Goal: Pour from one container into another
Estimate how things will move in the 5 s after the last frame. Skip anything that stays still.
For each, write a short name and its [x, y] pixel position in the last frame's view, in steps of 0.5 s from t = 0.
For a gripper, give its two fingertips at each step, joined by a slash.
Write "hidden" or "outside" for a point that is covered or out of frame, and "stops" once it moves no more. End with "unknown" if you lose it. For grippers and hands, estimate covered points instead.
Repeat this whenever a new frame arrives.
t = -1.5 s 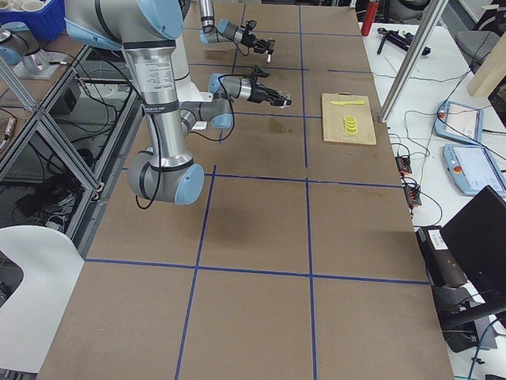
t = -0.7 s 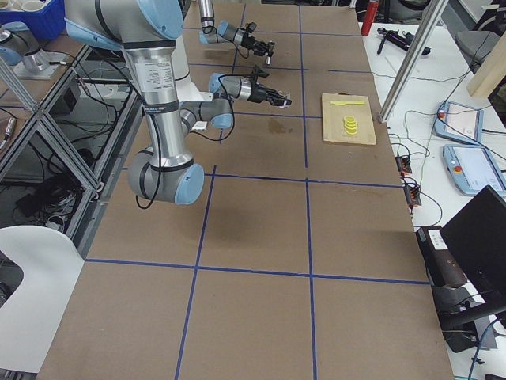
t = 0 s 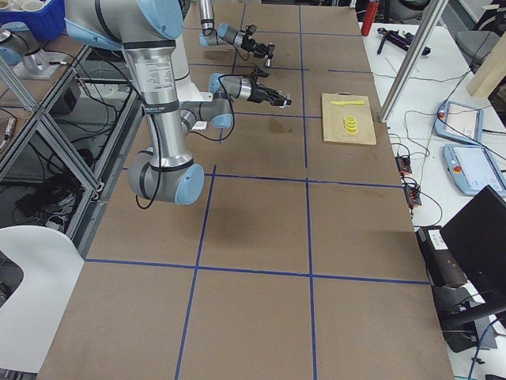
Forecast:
robot's left gripper: [271, 60]/[270, 61] [271, 60]/[270, 62] [271, 60]/[270, 62] [271, 60]/[270, 62] [271, 60]/[270, 62] [271, 61]/[270, 63] [271, 60]/[270, 63] [271, 59]/[269, 63] [271, 54]/[267, 61] [271, 47]/[267, 53] [272, 41]/[267, 47]

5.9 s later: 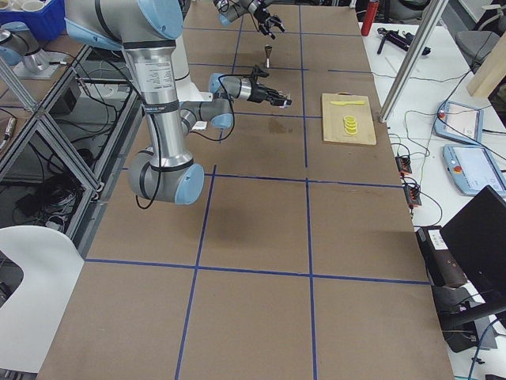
small clear glass: [285, 100] [285, 99] [285, 99] [285, 98] [285, 99] [285, 100] [282, 113] [277, 128] [273, 141] [268, 155] [266, 162]
robot's left gripper: [282, 35]/[274, 42] [289, 27]/[280, 35] [301, 11]/[292, 20] outside/[292, 6] outside outside stops
robot's right gripper: [287, 99]/[291, 103] [287, 99]/[291, 103] [287, 97]/[291, 102] [287, 98]/[291, 102] [287, 98]/[291, 103] [287, 98]/[291, 103] [285, 110]/[289, 116] [282, 133]/[285, 140] [277, 150]/[278, 158] [272, 156]/[272, 164] [271, 160]/[272, 168]

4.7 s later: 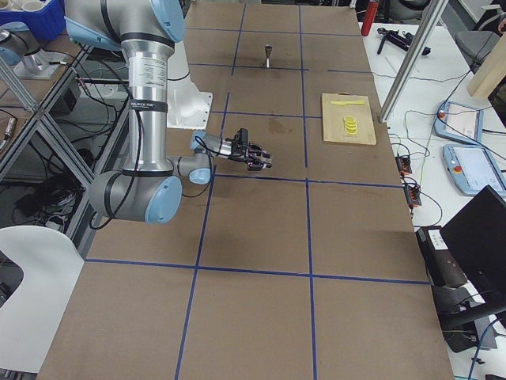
small clear glass: [266, 160] [266, 164] [265, 168] [265, 171] stops
robot's right gripper: [271, 158]/[272, 166] [271, 161]/[272, 170] [271, 166]/[271, 174] [271, 168]/[271, 177] [269, 163]/[269, 178] [269, 162]/[269, 178] [270, 162]/[270, 178] [277, 162]/[277, 178] [288, 160]/[290, 176] [304, 160]/[307, 177] [311, 166]/[318, 185]

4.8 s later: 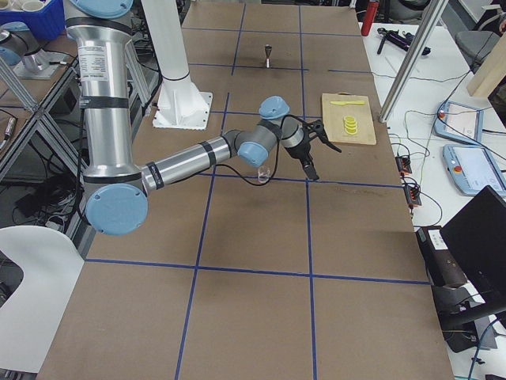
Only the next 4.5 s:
robot's right gripper: [311, 162]/[317, 180] [304, 180]/[312, 201] [282, 212]/[286, 237] [253, 235]/[253, 263] [257, 236]/[259, 264] [262, 235]/[265, 263] [261, 239]/[264, 267] stops

